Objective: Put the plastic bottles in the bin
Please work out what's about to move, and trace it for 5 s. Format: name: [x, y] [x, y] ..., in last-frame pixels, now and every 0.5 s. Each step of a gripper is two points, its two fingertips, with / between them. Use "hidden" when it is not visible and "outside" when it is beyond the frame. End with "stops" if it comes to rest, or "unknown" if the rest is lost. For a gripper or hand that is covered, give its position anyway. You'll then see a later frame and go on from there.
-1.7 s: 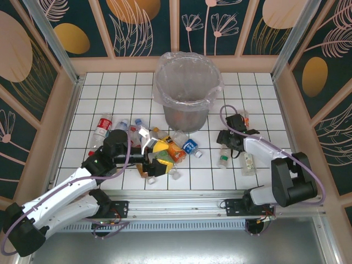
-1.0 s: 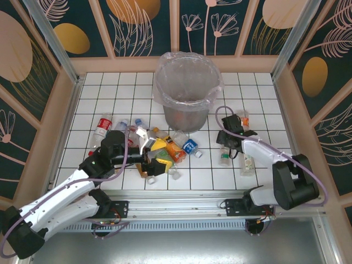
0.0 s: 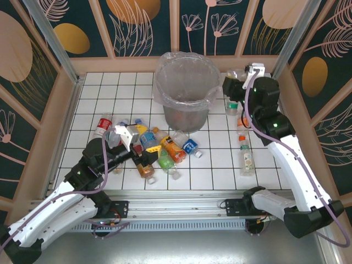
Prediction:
small clear bottle with green neck band: [234, 91] [215, 87] [197, 82] [188, 84] [187, 91] [186, 102] hidden hidden hidden hidden hidden
robot's left gripper: [147, 129]/[161, 146] [146, 129]/[160, 146] [149, 131]/[162, 147] [150, 132]/[163, 149] [151, 132]/[164, 149] [152, 133]/[164, 149] [152, 133]/[164, 150] [150, 132]/[162, 150] [152, 133]/[163, 151] [167, 120]/[177, 138] [173, 122]/[181, 141]
robot's right gripper: [228, 78]/[241, 79] [191, 59]/[202, 56] [176, 67]/[186, 62] [176, 82]/[185, 77] [177, 92]/[186, 88] [174, 95]/[184, 90] [172, 92]/[182, 87] [174, 79]/[186, 74] [193, 86]/[208, 81] [216, 110]/[231, 110] [225, 129]/[240, 134]

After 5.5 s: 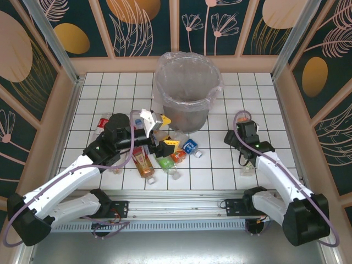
clear bottle with orange cap: [243, 124] [242, 122] [241, 120] [240, 119] [239, 118] [239, 117] [245, 104] [242, 84] [229, 78] [216, 81] [202, 83]
robot's left gripper: [171, 122]/[179, 142] [171, 123]/[179, 142] [171, 123]/[179, 142] [171, 123]/[180, 143] [172, 124]/[180, 143] [172, 125]/[180, 144] [172, 125]/[180, 144] [165, 122]/[175, 141] [160, 118]/[172, 137] [159, 116]/[172, 135] [161, 119]/[173, 137]
robot's right gripper: [230, 137]/[246, 144] [240, 133]/[254, 142] [235, 118]/[249, 123] [235, 114]/[249, 119] [234, 114]/[247, 118] [234, 114]/[245, 117] [241, 100]/[251, 103] [242, 80]/[253, 83] [219, 61]/[231, 61] [194, 60]/[205, 59] [184, 78]/[194, 75]

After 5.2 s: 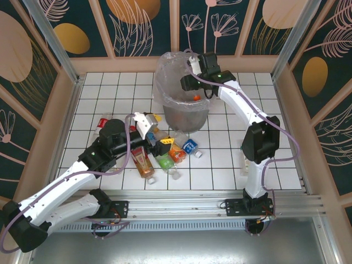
clear bottle with orange cap: [196, 84] [195, 89] [193, 94] [191, 100] stops
blue-label bottle with white cap: [186, 144] [186, 144] [186, 144] [186, 144] [186, 144] [185, 144] [185, 144] [184, 143] [184, 143] [184, 122] [185, 89]
robot's left gripper: [162, 119]/[174, 138] [163, 121]/[175, 140] [165, 123]/[175, 143] [159, 127]/[169, 147] [156, 133]/[166, 152] [157, 134]/[166, 152] [157, 134]/[167, 152] [158, 134]/[167, 152] [156, 133]/[166, 152] [151, 130]/[162, 149] [152, 130]/[163, 149]
robot's right gripper: [184, 83]/[194, 80] [184, 84]/[197, 79] [193, 83]/[209, 77] [191, 127]/[203, 122] [191, 143]/[201, 140] [187, 148]/[198, 144] [182, 152]/[195, 146] [181, 150]/[190, 145] [185, 149]/[194, 144] [176, 137]/[185, 130] [177, 96]/[188, 90]

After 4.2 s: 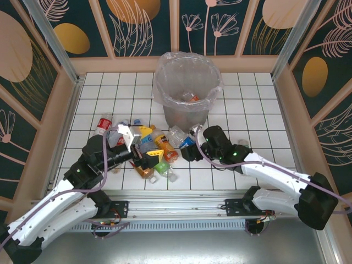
blue-label bottle with white cap: [184, 142] [185, 109] [186, 81] [188, 76] [187, 85] [188, 113] stops
clear tea bottle with floral label: [246, 158] [246, 158] [246, 158] [246, 158] [246, 158] [246, 158] [246, 158] [246, 158] [245, 158] [237, 159] [229, 159]
robot's left gripper: [153, 131]/[163, 150] [151, 130]/[162, 149] [153, 131]/[164, 150] [153, 129]/[165, 147] [153, 126]/[166, 143] [157, 123]/[169, 142] [157, 125]/[169, 144] [160, 129]/[170, 148] stops
robot's right gripper: [182, 150]/[191, 144] [172, 120]/[182, 113] [182, 87]/[194, 82] [182, 85]/[193, 82] [178, 87]/[191, 82] [183, 89]/[199, 83] [209, 104]/[228, 102] [230, 127]/[250, 135] [237, 141]/[255, 151] [233, 147]/[250, 157] [220, 153]/[236, 161]

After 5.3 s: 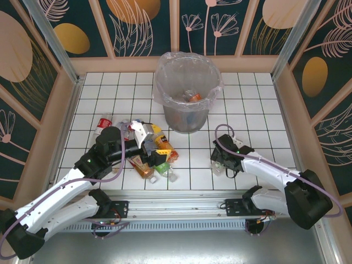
clear tea bottle with floral label: [226, 160] [227, 155] [226, 125] [210, 98] [194, 71] [188, 79] [193, 94] [195, 97] stops
robot's left gripper: [161, 131]/[171, 150] [161, 131]/[171, 150] [157, 128]/[167, 148] [157, 126]/[168, 146] [158, 126]/[168, 146] [158, 127]/[169, 146] [158, 127]/[169, 146] [157, 127]/[167, 147] [155, 128]/[166, 147] [139, 142]/[149, 160] [141, 149]/[150, 166]
robot's right gripper: [217, 156]/[233, 163] [223, 153]/[234, 158] [227, 113]/[239, 117] [213, 78]/[227, 77] [186, 66]/[198, 61] [180, 80]/[192, 74] [180, 84]/[194, 76] [178, 77]/[194, 69] [174, 116]/[189, 107] [165, 151]/[177, 144] [161, 168]/[174, 162]

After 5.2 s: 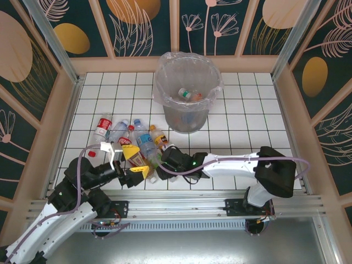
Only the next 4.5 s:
green-label bottle: [162, 166] [161, 165] [161, 164] [171, 143] [180, 98] [186, 76] [190, 77] [185, 89] [181, 93] [181, 94]
robot's left gripper: [140, 149]/[148, 166] [139, 148]/[148, 165] [139, 148]/[148, 165] [137, 147]/[146, 164] [132, 144]/[143, 159] [129, 142]/[142, 156] [131, 141]/[144, 154] [131, 141]/[145, 153] [127, 139]/[145, 147] [125, 138]/[145, 137]
robot's right gripper: [161, 170]/[174, 163] [157, 172]/[171, 164] [160, 170]/[170, 164] [167, 150]/[176, 145] [172, 108]/[181, 103] [182, 76]/[193, 71] [189, 83]/[200, 79] [187, 82]/[201, 77] [191, 80]/[205, 74] [184, 124]/[195, 116]

